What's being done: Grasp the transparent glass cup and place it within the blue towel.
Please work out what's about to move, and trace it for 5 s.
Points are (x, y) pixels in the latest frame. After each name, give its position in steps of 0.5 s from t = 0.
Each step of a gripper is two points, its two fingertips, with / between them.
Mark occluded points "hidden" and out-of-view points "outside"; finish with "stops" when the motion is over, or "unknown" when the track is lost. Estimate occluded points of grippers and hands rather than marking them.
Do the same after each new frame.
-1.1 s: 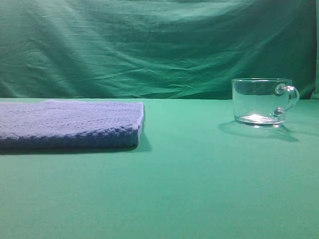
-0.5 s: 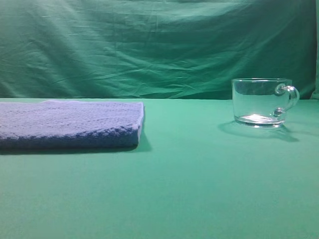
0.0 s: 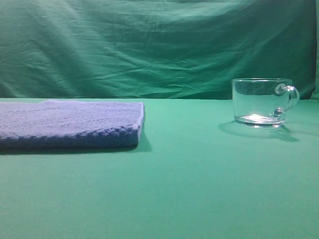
transparent glass cup: (263, 102) (263, 102) (263, 102) (263, 102) (263, 102) (263, 102) (261, 101) (242, 82) (159, 29) (69, 44) (42, 92)
black robot gripper: outside outside outside outside outside (294, 80)/(318, 77) (279, 116)/(306, 113) (260, 100)/(271, 98) (174, 45)/(183, 44) (86, 62)/(96, 61) (53, 108)/(79, 102)

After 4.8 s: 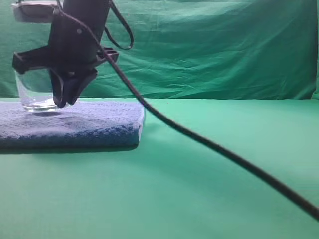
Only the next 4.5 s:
black robot gripper: (61, 107)/(72, 105) (44, 110)/(86, 99) outside outside outside outside outside outside outside outside

